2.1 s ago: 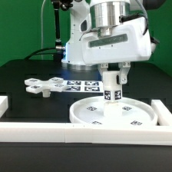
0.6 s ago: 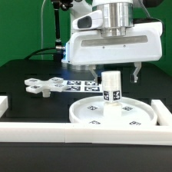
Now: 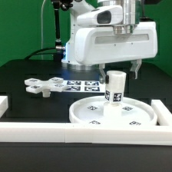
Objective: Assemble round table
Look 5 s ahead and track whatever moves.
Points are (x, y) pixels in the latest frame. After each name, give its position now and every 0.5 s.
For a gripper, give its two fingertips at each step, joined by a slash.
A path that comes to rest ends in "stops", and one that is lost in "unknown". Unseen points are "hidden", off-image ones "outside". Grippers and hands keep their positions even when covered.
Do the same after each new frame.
gripper: (107, 83)/(131, 80) (106, 83)/(124, 78) (114, 85)/(120, 80) (120, 87)/(113, 81) (126, 90)/(109, 83) (120, 90)/(109, 84) (119, 89)/(109, 85) (115, 89)/(114, 85) (112, 88)/(117, 85) (105, 87)/(120, 86) (105, 86)/(123, 87)

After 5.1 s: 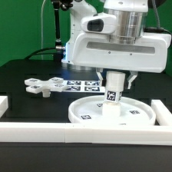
white cylindrical table leg: (114, 88) (114, 88) (114, 89) (110, 89) (112, 90) stops
gripper: (105, 86)/(123, 87) (105, 86)/(122, 89) (109, 85)/(123, 90) (108, 87)/(114, 91) (112, 87)/(113, 92) (109, 84)/(122, 91) (105, 85)/(127, 89) (100, 86)/(129, 85) (98, 88)/(127, 84) (102, 90)/(123, 82) (102, 91)/(116, 82)

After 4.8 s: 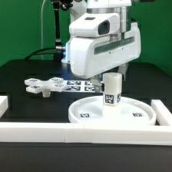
white cylindrical table leg: (112, 90) (112, 90) (112, 90) (112, 90) (112, 90) (114, 90) (116, 90) (115, 90) (113, 90) stops
gripper: (101, 91)/(118, 82) (109, 92)/(113, 82) (117, 92)/(109, 82) (116, 92)/(103, 82) (116, 91)/(108, 84) (113, 91)/(110, 85) (111, 89)/(120, 85) (108, 87)/(123, 86) (102, 87)/(120, 88) (103, 87)/(120, 89) (107, 87)/(120, 91)

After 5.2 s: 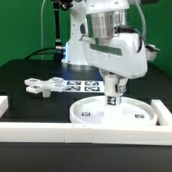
gripper: (110, 87)/(119, 91) (114, 87)/(117, 92) (113, 85)/(121, 93) (108, 86)/(126, 91) (103, 86)/(131, 86) (100, 88)/(129, 84) (102, 89)/(125, 84) (106, 90)/(121, 84) (116, 91)/(119, 84) (119, 91)/(113, 84) (120, 92)/(114, 85)

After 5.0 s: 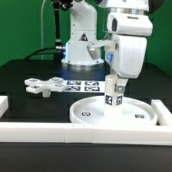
white cylindrical table leg: (114, 91) (115, 91) (115, 91) (115, 91) (110, 90) (113, 90) (114, 91) (112, 91) (113, 91) stops
white round tabletop: (114, 113) (114, 113) (113, 112) (113, 112) (109, 112) (113, 112) (113, 112) (112, 113) (113, 113) stops
gripper: (120, 92)/(114, 85) (118, 91)/(114, 86) (115, 91)/(119, 86) (111, 90)/(121, 86) (102, 90)/(118, 87) (104, 89)/(123, 88) (105, 87)/(123, 89) (105, 87)/(117, 91) (109, 87)/(117, 91) (113, 87)/(114, 92) (119, 80)/(128, 88)

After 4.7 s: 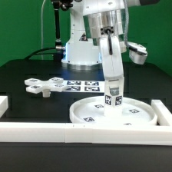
gripper: (113, 86)/(115, 93) (120, 76)/(132, 81) (119, 75)/(132, 80) (109, 74)/(130, 77) (107, 75)/(132, 76) (102, 77)/(128, 76) (83, 78)/(108, 75) (47, 76)/(73, 74) (39, 75)/(65, 74) (29, 76)/(54, 75) (28, 78)/(53, 77)

